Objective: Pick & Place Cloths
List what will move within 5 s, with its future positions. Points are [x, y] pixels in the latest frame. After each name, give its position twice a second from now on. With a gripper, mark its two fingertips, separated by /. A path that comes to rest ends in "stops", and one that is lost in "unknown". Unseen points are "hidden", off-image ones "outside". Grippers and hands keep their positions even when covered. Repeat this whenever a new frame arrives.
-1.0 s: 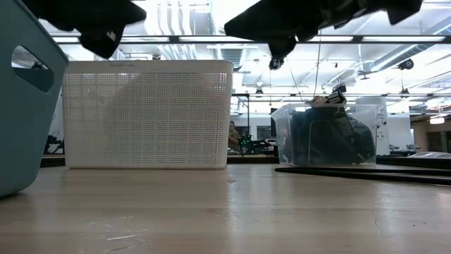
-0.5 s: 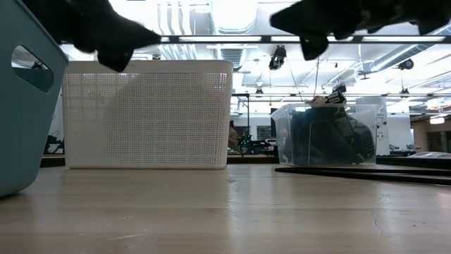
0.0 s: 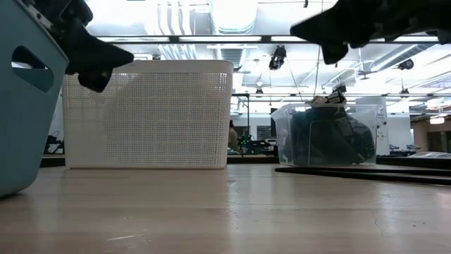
robot's left gripper: [133, 48]/[133, 48] [116, 45]/[115, 44] [108, 41]/[107, 40] [100, 39]/[99, 39] [92, 48]/[91, 47] [92, 48]/[91, 48] [94, 61]/[93, 60] [97, 50]/[96, 50] stops
robot's right gripper: [290, 32]/[290, 32] [293, 39]/[293, 39] [319, 33]/[319, 33] [351, 24]/[351, 24] [360, 53]/[360, 53] [361, 68]/[361, 68] stops

